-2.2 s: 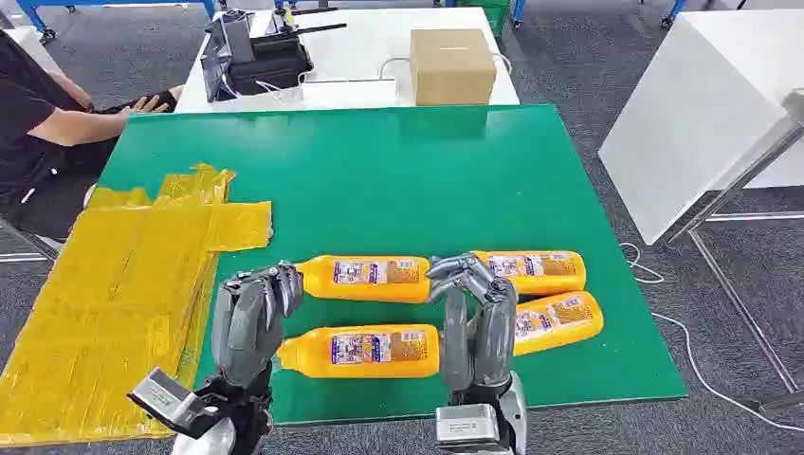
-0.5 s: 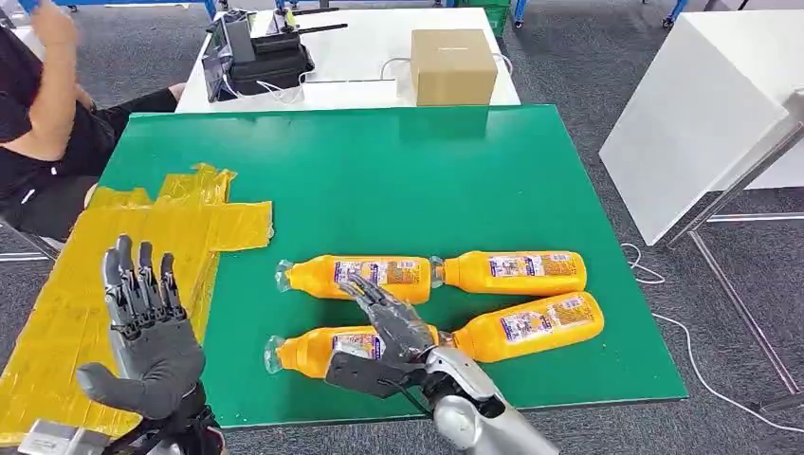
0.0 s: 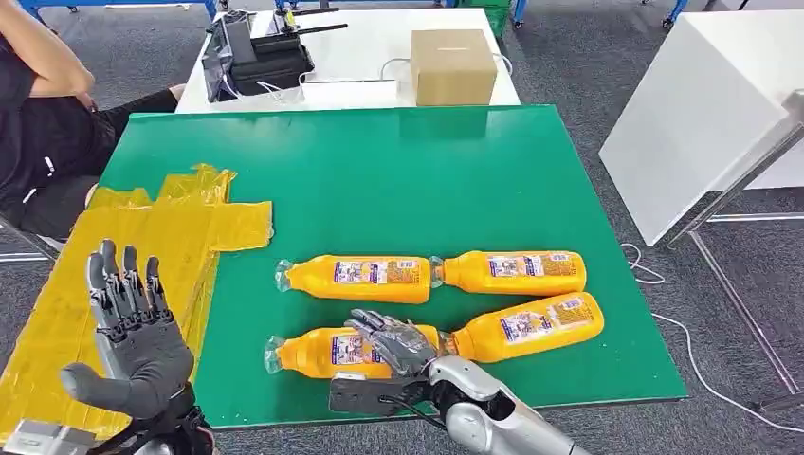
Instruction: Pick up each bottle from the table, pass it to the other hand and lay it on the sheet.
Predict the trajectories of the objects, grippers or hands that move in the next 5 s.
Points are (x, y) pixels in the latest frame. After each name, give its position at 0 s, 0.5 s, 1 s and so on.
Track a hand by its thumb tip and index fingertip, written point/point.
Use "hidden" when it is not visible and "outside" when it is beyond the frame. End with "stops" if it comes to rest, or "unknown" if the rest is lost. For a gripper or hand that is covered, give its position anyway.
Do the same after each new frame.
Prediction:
orange bottle: (358, 352) (358, 353) (359, 351) (347, 323) (334, 295) (328, 280) (298, 296) (256, 326) (240, 338) (239, 339) (202, 318)
left robot hand: (65, 373)/(94, 256) (53, 375)/(80, 261) (45, 376)/(74, 264) (71, 360)/(102, 265) (97, 343)/(130, 266) (187, 338)/(189, 267) (259, 346)/(227, 275) (263, 352)/(228, 274) (256, 352)/(229, 280) (254, 349)/(234, 297) (224, 334)/(198, 280)
right robot hand: (356, 375)/(345, 323) (364, 383)/(362, 329) (371, 381)/(376, 323) (364, 370)/(372, 305) (357, 359)/(369, 286) (350, 351)/(369, 275) (333, 368)/(345, 291) (312, 385)/(307, 311) (304, 387)/(291, 318) (301, 387)/(289, 319) (340, 368)/(329, 298)

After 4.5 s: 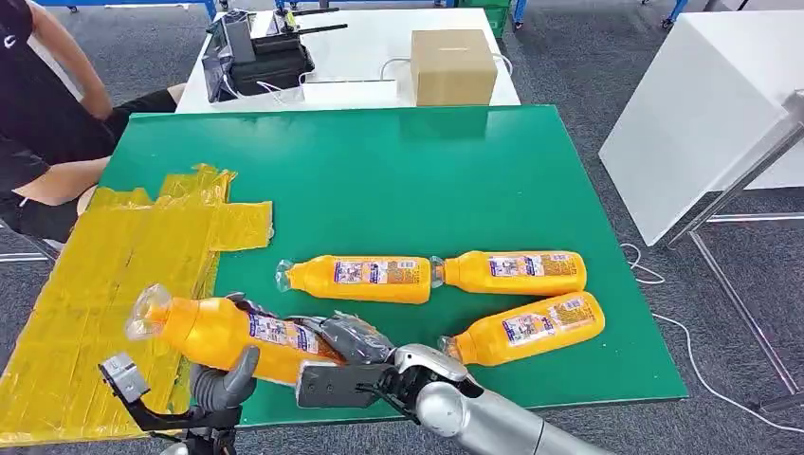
orange bottle: (239, 339) (202, 318) (166, 297) (138, 342) (155, 342) stops
left robot hand: (254, 349)/(234, 297) (224, 334)/(198, 280) (195, 319)/(163, 264) (173, 362)/(186, 299) (191, 367)/(192, 309) (203, 377)/(196, 314) (71, 385)/(84, 296) (1, 392)/(31, 286) (2, 396)/(43, 285) (2, 391)/(45, 282) (2, 387)/(47, 280)
right robot hand: (301, 387)/(289, 319) (340, 368)/(329, 298) (378, 348)/(368, 277) (373, 333)/(353, 271) (428, 333)/(418, 265) (445, 333)/(432, 259) (541, 377)/(540, 298) (611, 378)/(619, 297) (638, 340)/(650, 259) (610, 334)/(620, 261) (578, 331)/(584, 264)

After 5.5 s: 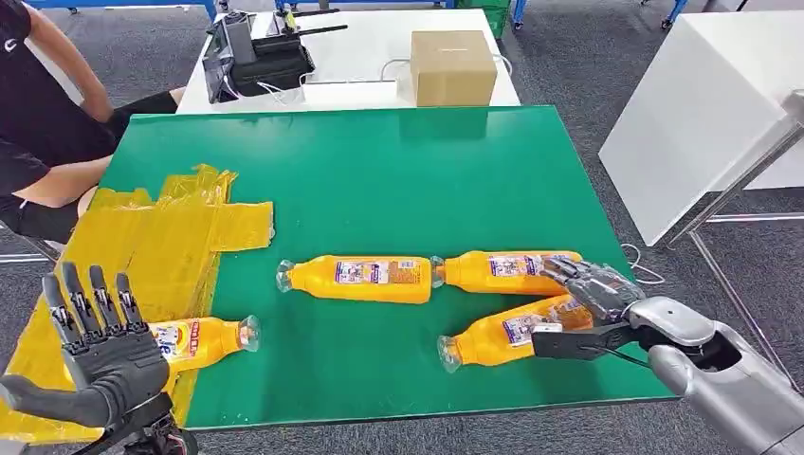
orange bottle: (526, 328) (535, 342) (574, 372) (594, 397) (555, 368) (516, 338) (488, 316) (476, 299) (460, 276) (440, 254) (403, 256)
left robot hand: (2, 383)/(49, 278) (4, 380)/(51, 275) (5, 375)/(55, 273) (16, 361)/(69, 264) (12, 367)/(65, 268) (9, 374)/(61, 273) (5, 381)/(58, 277) (51, 367)/(101, 275) (155, 344)/(187, 269) (231, 353)/(231, 274) (259, 345)/(236, 270)
right robot hand: (540, 337)/(540, 270) (549, 364)/(548, 301) (595, 400)/(601, 342) (616, 427)/(621, 366) (582, 406)/(584, 345) (549, 385)/(547, 325) (524, 369)/(521, 309) (510, 354)/(511, 294) (490, 333)/(497, 272) (468, 313)/(476, 251) (436, 315)/(440, 251)

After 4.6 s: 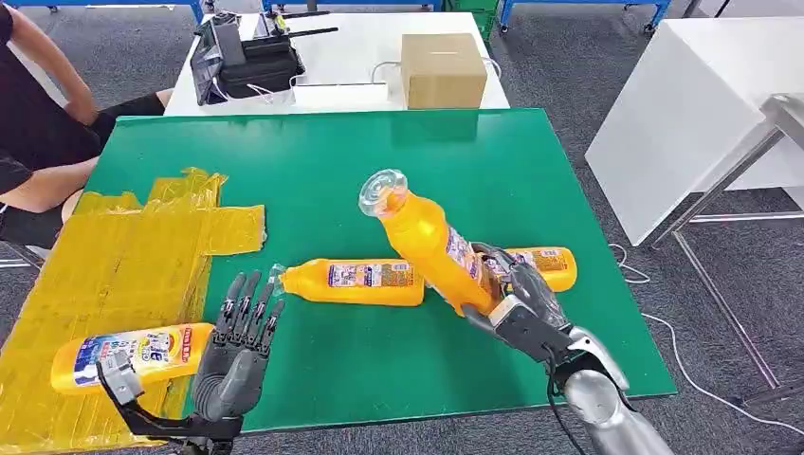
orange bottle: (146, 356) (146, 356) (146, 356) (146, 356) (146, 356) (146, 356) (146, 356) (146, 356) (146, 356) (115, 351) (53, 342)
orange bottle: (436, 250) (395, 257) (353, 271) (340, 278) (327, 281) (302, 305) (278, 327) (270, 332) (270, 333) (242, 326) (161, 297)
left robot hand: (246, 354)/(240, 275) (262, 343)/(235, 269) (273, 336)/(235, 265) (280, 343)/(249, 266) (297, 350)/(259, 277) (301, 350)/(266, 272) (295, 347)/(262, 265) (294, 345)/(261, 270) (295, 342)/(263, 279) (269, 335)/(235, 275) (201, 314)/(162, 253)
right robot hand: (464, 309)/(472, 246) (429, 316)/(432, 252) (396, 328)/(392, 263) (387, 333)/(382, 268) (377, 335)/(370, 270) (357, 356)/(347, 291) (335, 381)/(324, 312) (327, 390)/(315, 320) (326, 395)/(313, 322) (347, 398)/(334, 313) (402, 382)/(389, 301)
human hand on the left: outside outside outside outside outside outside outside outside outside (71, 226)/(75, 249) (38, 302)/(13, 339)

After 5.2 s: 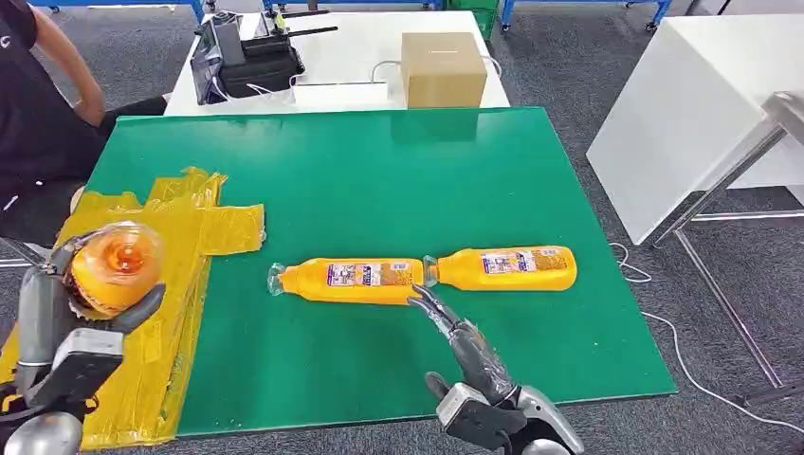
orange bottle: hidden (103, 80) (200, 90) stops
orange bottle: (116, 269) (107, 293) (123, 336) (139, 320) (153, 311) (122, 316) (56, 288) (22, 245) (119, 135) (158, 91) (157, 89)
orange bottle: (350, 282) (350, 282) (350, 282) (350, 282) (350, 282) (350, 281) (350, 281) (350, 281) (346, 287) (344, 256) (344, 201)
left robot hand: (161, 288)/(119, 226) (158, 317)/(161, 253) (163, 357)/(182, 303) (176, 351)/(186, 287) (178, 313)/(160, 239) (144, 268)/(113, 187) (111, 264)/(87, 166) (83, 257)/(69, 149) (72, 236)/(79, 146) (117, 254)/(117, 177) (199, 299)/(173, 231)
right robot hand: (430, 377)/(410, 299) (433, 368)/(411, 294) (426, 349)/(401, 278) (420, 339)/(401, 271) (406, 309)/(403, 247) (392, 295)/(397, 231) (381, 310)/(378, 245) (372, 322)/(363, 257) (368, 324)/(362, 266) (365, 306)/(369, 245) (362, 277)/(382, 204)
human hand on the left: outside (126, 108)/(149, 122) (186, 109)/(203, 127) (88, 90)/(110, 94) (99, 134)/(113, 136) (85, 152)/(104, 166) outside outside (151, 116)/(173, 131) outside outside

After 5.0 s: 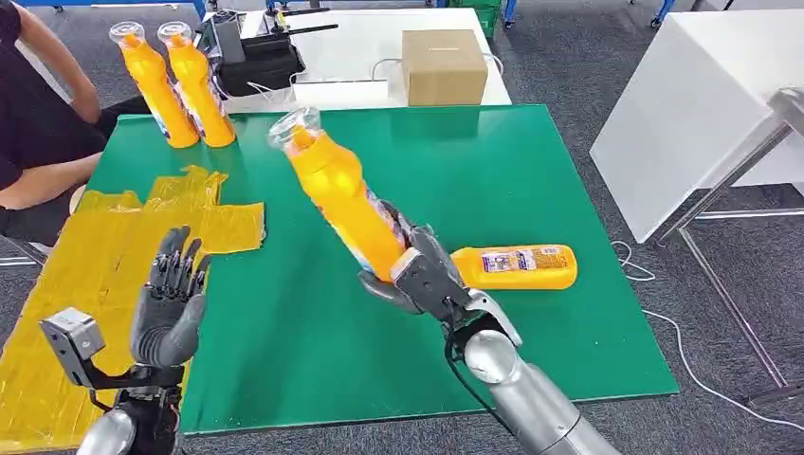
orange bottle: (344, 201) (277, 241) (222, 292) (213, 307) (215, 312) (200, 307) (185, 288) (158, 304) (157, 317) (165, 312) (165, 308)
left robot hand: (199, 299)/(173, 231) (241, 311)/(203, 244) (247, 323)/(219, 242) (247, 329)/(223, 257) (247, 334)/(225, 276) (233, 320)/(210, 271) (212, 312)/(191, 255) (187, 329)/(176, 271) (188, 340)/(190, 275) (193, 307)/(191, 239) (190, 274)/(178, 211)
right robot hand: (362, 277)/(382, 204) (326, 312)/(321, 233) (277, 345)/(263, 277) (266, 357)/(252, 289) (266, 364)/(252, 293) (325, 342)/(312, 286) (382, 306)/(367, 250) (451, 284)/(443, 218) (534, 271)/(542, 208) (563, 277)/(583, 224) (558, 287)/(583, 239)

